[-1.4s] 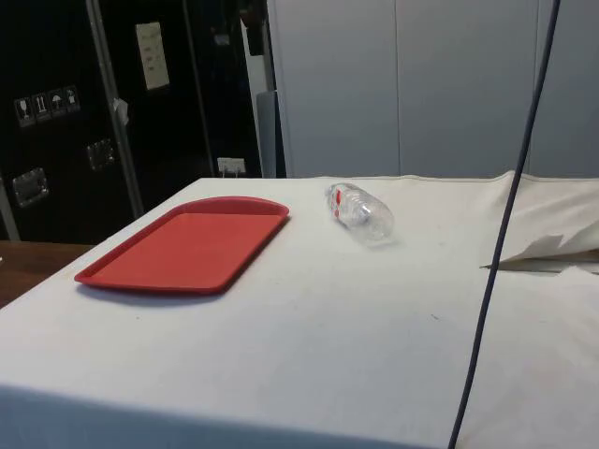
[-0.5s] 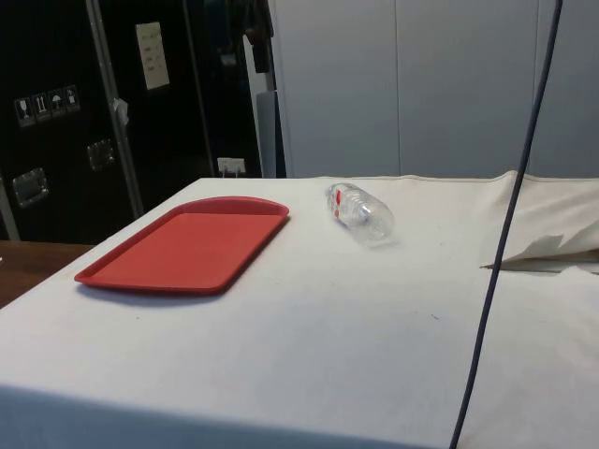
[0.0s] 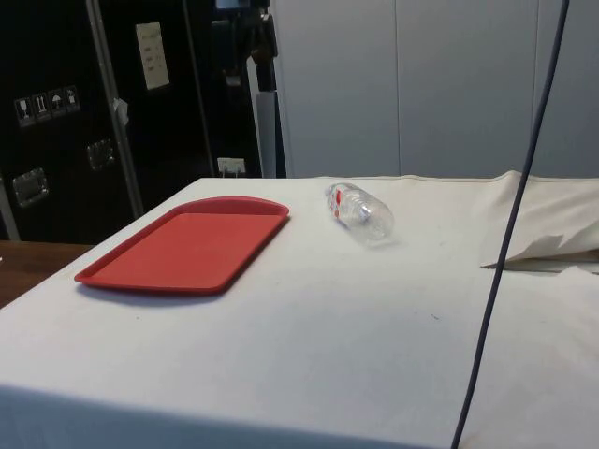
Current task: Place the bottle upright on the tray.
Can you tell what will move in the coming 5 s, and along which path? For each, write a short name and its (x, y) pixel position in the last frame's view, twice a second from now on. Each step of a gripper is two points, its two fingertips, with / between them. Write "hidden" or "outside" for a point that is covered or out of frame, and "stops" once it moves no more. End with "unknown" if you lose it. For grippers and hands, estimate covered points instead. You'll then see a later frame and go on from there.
black robot gripper: (236, 99)/(268, 90) (240, 112)/(271, 101) (244, 125)/(274, 112) (248, 138)/(277, 123) (248, 151)/(276, 134) (248, 159)/(276, 142) (251, 168)/(278, 148) (256, 174)/(284, 154) (264, 174)/(295, 155) (276, 171)/(305, 152) (289, 169)/(317, 150)

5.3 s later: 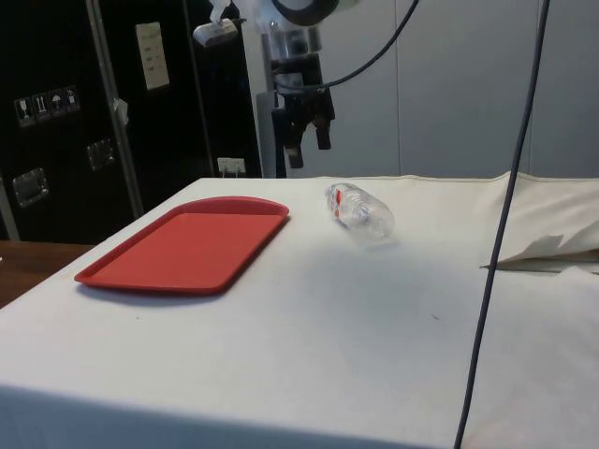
black robot gripper: (297, 167)/(325, 149) (300, 169)/(331, 150) (303, 170)/(337, 151) (306, 171)/(342, 152) (307, 172)/(346, 153) (309, 171)/(350, 152) (312, 169)/(354, 152) (315, 169)/(358, 152) (316, 171)/(360, 156) (317, 175)/(361, 162) (319, 173)/(363, 161)

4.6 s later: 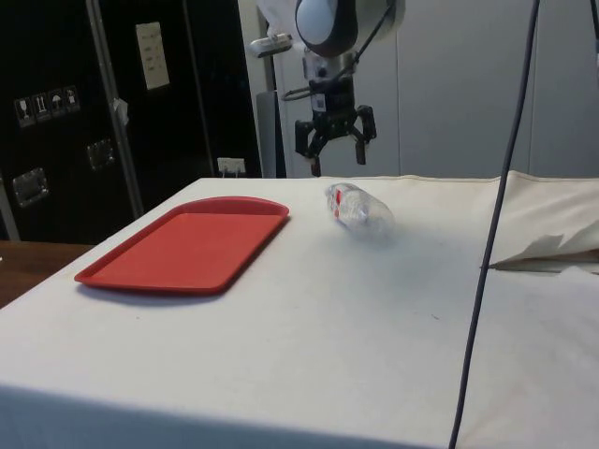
black robot gripper: (317, 176)/(361, 164) (320, 173)/(363, 161) (322, 170)/(365, 158) (324, 168)/(366, 156) (324, 169)/(367, 157) (325, 170)/(368, 160) (326, 173)/(369, 163) (326, 174)/(369, 166) (324, 174)/(367, 167) (324, 176)/(367, 169) (325, 182)/(369, 174)

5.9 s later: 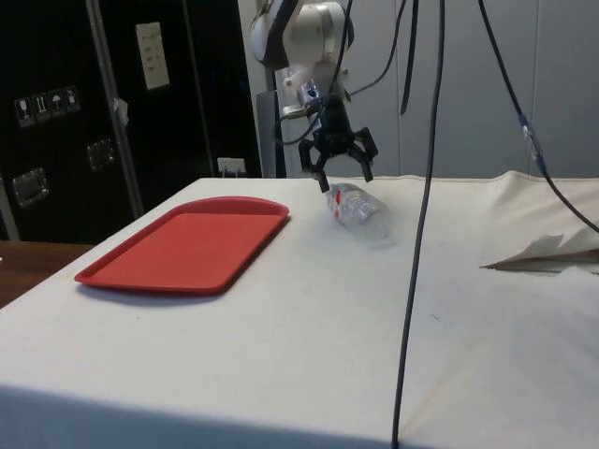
black robot gripper: (326, 191)/(370, 181) (325, 193)/(369, 183) (324, 196)/(368, 186) (324, 198)/(367, 189) (322, 203)/(365, 192) (321, 207)/(364, 195) (321, 209)/(364, 196) (322, 209)/(365, 197) (324, 211)/(367, 199) (327, 212)/(370, 200) (328, 216)/(370, 203)

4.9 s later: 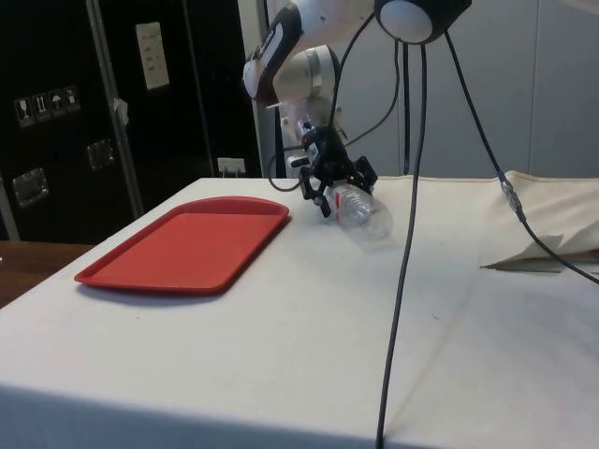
clear plastic bottle: (359, 212) (360, 213) (363, 209) (365, 201) (362, 189) (357, 172) (352, 175) (348, 167) (345, 152) (342, 133) (340, 112)
black robot gripper: (328, 216)/(371, 203) (328, 216)/(370, 203) (335, 214)/(369, 202) (341, 209)/(367, 198) (339, 197)/(364, 184) (333, 181)/(358, 167) (329, 182)/(354, 168) (326, 173)/(350, 159) (322, 157)/(348, 143) (319, 137)/(345, 124) (317, 116)/(344, 103)

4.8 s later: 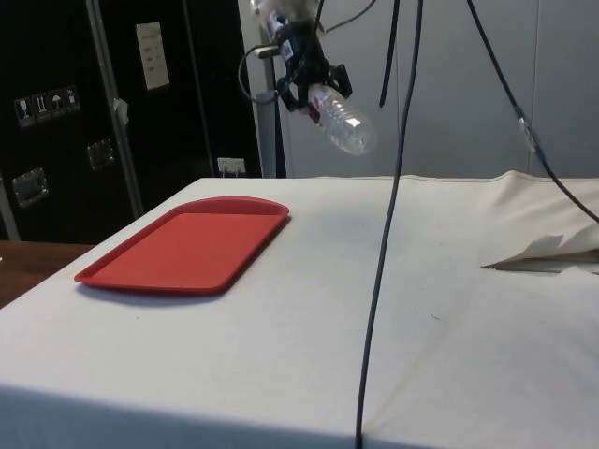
clear plastic bottle: (340, 119) (341, 102) (340, 95) (331, 94) (320, 96) (314, 97) (313, 97) (313, 95) (316, 91) stops
black robot gripper: (316, 123)/(343, 109) (318, 107)/(345, 94) (317, 99)/(345, 87) (306, 98)/(335, 87) (294, 98)/(323, 89) (286, 98)/(315, 90) (285, 97)/(313, 90) (284, 93)/(310, 87) (287, 87)/(310, 81) stops

